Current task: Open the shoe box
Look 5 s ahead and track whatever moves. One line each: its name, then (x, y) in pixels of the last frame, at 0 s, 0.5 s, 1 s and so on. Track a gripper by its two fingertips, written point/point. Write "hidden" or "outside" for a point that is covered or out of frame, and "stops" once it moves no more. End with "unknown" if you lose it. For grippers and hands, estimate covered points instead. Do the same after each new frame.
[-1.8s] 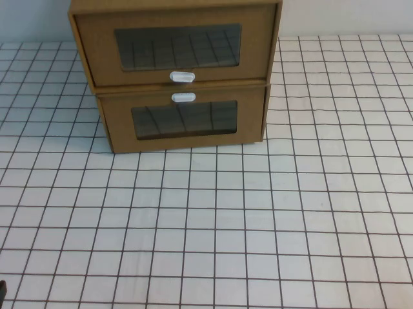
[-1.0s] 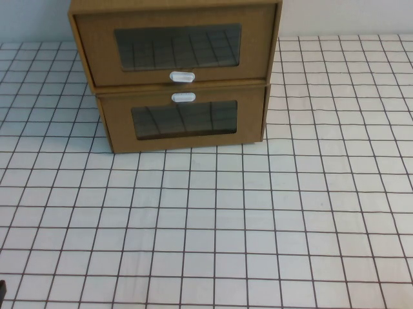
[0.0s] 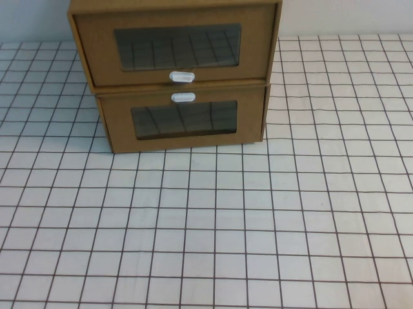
brown cardboard shoe box drawer with window: (178, 33) (178, 33) (178, 33) (178, 33) (178, 34) (178, 34) (178, 34) (178, 34) (179, 37) (180, 40) (181, 43)
right gripper: outside outside outside outside outside outside outside outside (252, 151)/(265, 149) (186, 145)/(205, 106) (177, 127)/(195, 85)

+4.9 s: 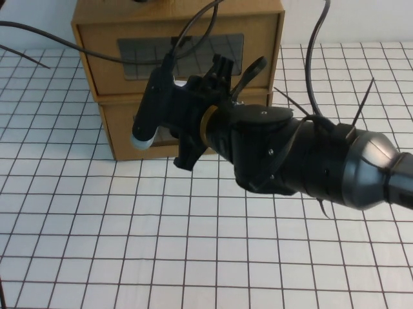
brown cardboard shoe box drawer with window: (181, 43) (181, 43) (181, 43) (181, 42) (181, 42) (181, 42) (180, 42) (179, 42) (182, 55) (185, 68) (186, 86)
right gripper: (177, 128)/(196, 86) (178, 120)/(192, 83) (179, 113)/(189, 82) (179, 106)/(189, 79) (183, 98)/(195, 70) (180, 99)/(191, 75) (182, 94)/(188, 77) (183, 89)/(185, 79) (188, 112)/(190, 103) (194, 136)/(196, 127) (213, 171)/(224, 146)

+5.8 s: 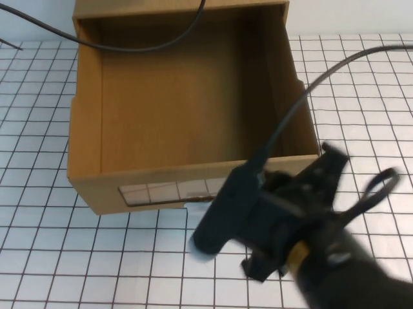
right gripper: (245, 227)/(269, 176) (394, 135)/(401, 149) outside outside outside outside outside outside outside outside outside

